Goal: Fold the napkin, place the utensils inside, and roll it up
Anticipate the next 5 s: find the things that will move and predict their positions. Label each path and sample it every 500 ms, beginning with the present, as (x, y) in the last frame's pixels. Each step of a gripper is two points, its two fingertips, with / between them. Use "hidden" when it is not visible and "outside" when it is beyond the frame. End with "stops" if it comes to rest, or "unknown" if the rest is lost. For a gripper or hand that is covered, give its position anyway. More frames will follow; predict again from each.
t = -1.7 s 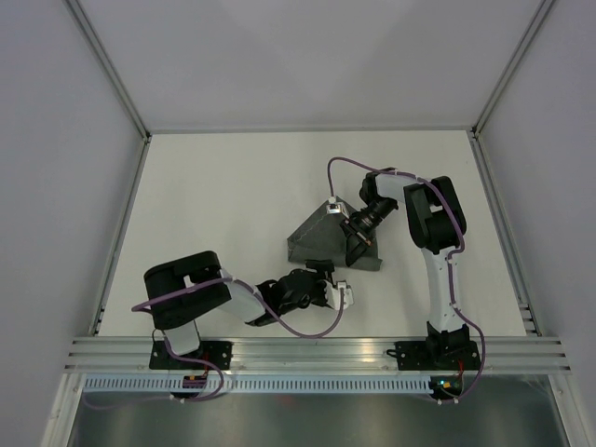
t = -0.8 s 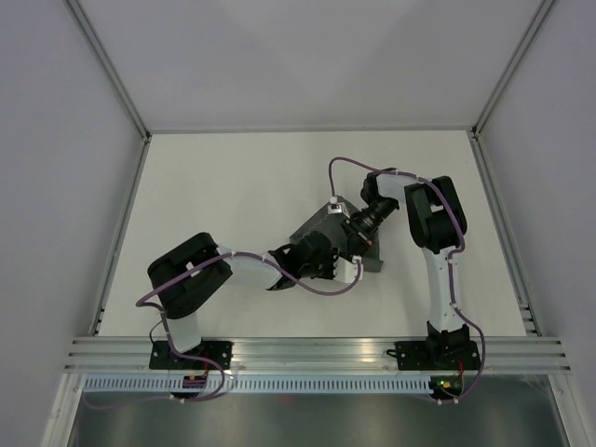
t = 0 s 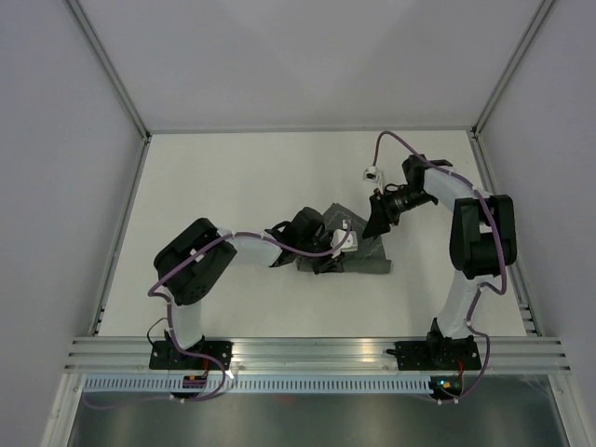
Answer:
dark grey cloth napkin: (343, 247) (349, 259) (349, 262) (348, 262) (344, 257) (345, 251) (340, 248) (341, 249) (345, 250) (346, 254) (346, 258)
robot's left gripper: (342, 268)/(343, 272) (348, 281)/(348, 284) (347, 283)/(347, 285) (347, 282)/(347, 284) (336, 270)/(341, 277) (320, 256)/(336, 274) (335, 257)/(344, 283) (336, 254)/(339, 268) (341, 262)/(342, 267) (344, 267)/(345, 271) (345, 272)/(346, 275)
robot's right gripper: (363, 236)/(365, 230) (376, 267)/(379, 253) (366, 292)/(365, 274) (364, 285)/(364, 281) (361, 278)/(361, 274) (360, 270)/(360, 267) (358, 269)/(358, 268) (358, 270)/(359, 268) (360, 271)/(361, 267) (374, 248)/(377, 236) (370, 283)/(370, 267)

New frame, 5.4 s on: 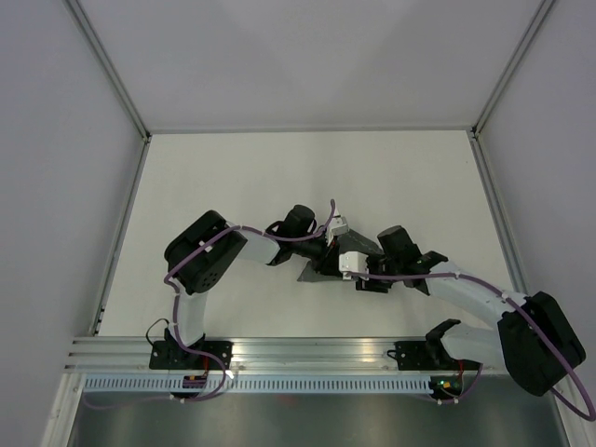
dark grey cloth napkin: (346, 260) (346, 260) (346, 260) (345, 260) (341, 259) (334, 255) (333, 251) (338, 253) (342, 255) (347, 256) (349, 260)
robot's left gripper: (345, 273)/(346, 276) (345, 273)/(346, 276) (345, 273)/(346, 276) (344, 273)/(345, 275) (338, 269)/(340, 272) (317, 257)/(326, 264) (296, 233)/(317, 249) (320, 246)/(335, 274) (334, 251)/(341, 278) (345, 269)/(345, 269) (347, 270)/(347, 270)
robot's right gripper: (363, 285)/(363, 269) (363, 282)/(363, 263) (363, 284)/(362, 267) (359, 278)/(358, 268) (355, 275)/(355, 268) (348, 269)/(347, 264) (349, 268)/(349, 263) (349, 269)/(349, 266) (353, 276)/(354, 274) (358, 275)/(359, 272) (369, 246)/(372, 236)

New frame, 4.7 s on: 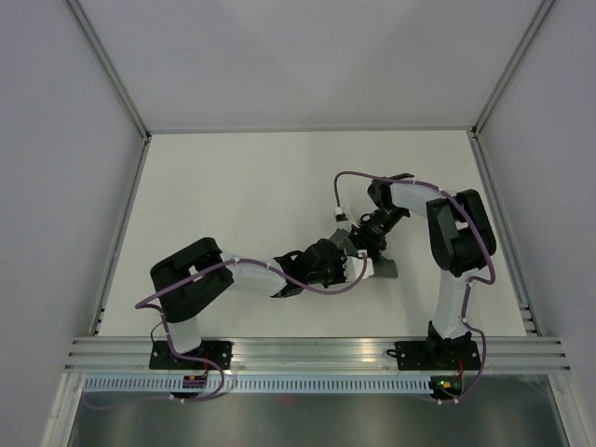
robot's left gripper: (348, 269)/(348, 269) (347, 271)/(347, 271) (348, 271)/(348, 271) (349, 271)/(349, 271) (348, 270)/(348, 270) (331, 265)/(335, 272) (307, 249)/(316, 257) (310, 241)/(323, 255) (340, 256)/(346, 275) (340, 259)/(344, 273) (343, 265)/(344, 267)
robot's right gripper: (360, 270)/(362, 263) (377, 248)/(381, 236) (368, 283)/(369, 265) (359, 282)/(360, 263) (357, 273)/(358, 264) (351, 269)/(351, 264) (350, 265)/(350, 261) (349, 265)/(349, 262) (349, 267)/(349, 264) stops

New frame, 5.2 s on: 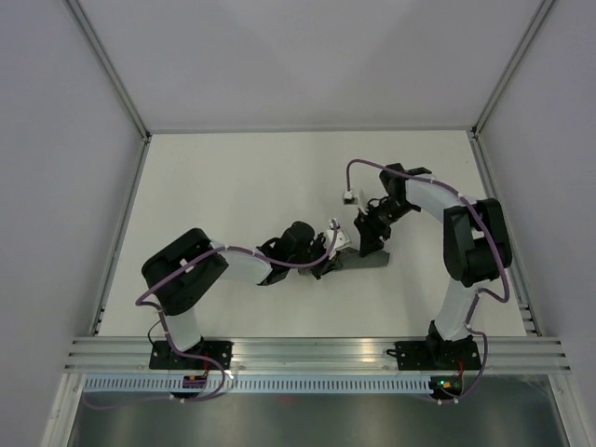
dark grey cloth napkin: (344, 260) (342, 259) (341, 261) (342, 262) (340, 260) (340, 257) (341, 252) (341, 248) (335, 250) (331, 248) (325, 239)
robot's left gripper: (341, 264)/(342, 265) (341, 263)/(341, 264) (343, 263)/(344, 264) (344, 264)/(344, 265) (339, 262)/(341, 265) (322, 247)/(335, 256) (278, 224)/(301, 225) (275, 233)/(298, 230) (296, 244)/(317, 238) (306, 238)/(322, 232) (315, 231)/(323, 227)
robot's right gripper: (360, 254)/(362, 245) (374, 257)/(378, 241) (354, 280)/(354, 260) (349, 274)/(349, 256) (346, 265)/(346, 260) (344, 262)/(344, 258) (345, 258)/(345, 254) (341, 254)/(342, 252) (329, 251)/(330, 250) (326, 246)/(328, 246) (326, 242)/(329, 242)

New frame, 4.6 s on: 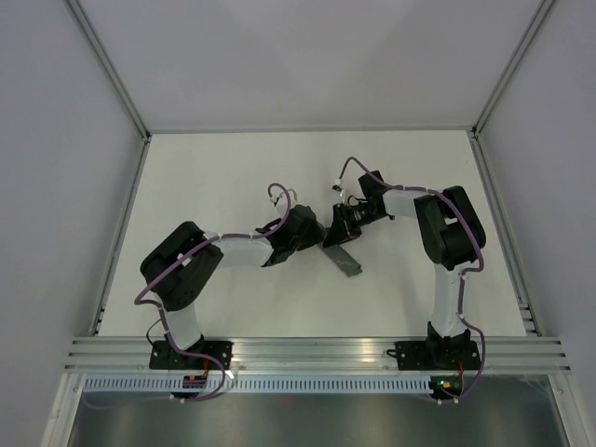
dark grey cloth napkin: (331, 248) (324, 238) (318, 228) (314, 220) (312, 218) (312, 218) (312, 218) (313, 218) (313, 218) (317, 220) (312, 218)
robot's left gripper: (307, 238)/(322, 232) (315, 230)/(323, 227) (308, 215)/(314, 214) (310, 206)/(315, 208) (309, 204)/(314, 206) (307, 206)/(317, 210) (305, 207)/(318, 211) (305, 208)/(320, 213) (304, 208)/(321, 213) (307, 210)/(325, 214) (306, 209)/(318, 211)
robot's right gripper: (326, 246)/(328, 246) (326, 241)/(330, 241) (341, 228)/(350, 226) (353, 221)/(362, 219) (359, 217)/(369, 215) (360, 214)/(369, 212) (360, 214)/(369, 212) (361, 216)/(370, 214) (363, 216)/(371, 214) stops

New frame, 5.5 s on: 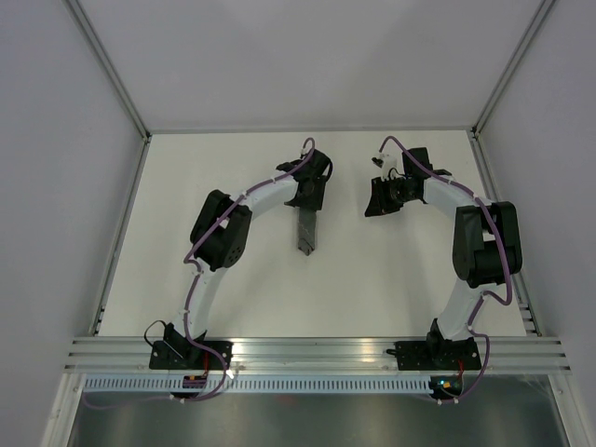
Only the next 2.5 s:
robot's left gripper: (296, 206)/(314, 209) (293, 207)/(313, 210) (294, 206)/(314, 209) (295, 203)/(316, 206) (290, 190)/(314, 192) (243, 203)/(271, 202)
robot's right gripper: (366, 214)/(369, 213) (367, 215)/(369, 214) (367, 214)/(369, 213) (367, 214)/(369, 213) (367, 214)/(372, 212) (384, 177)/(402, 168)

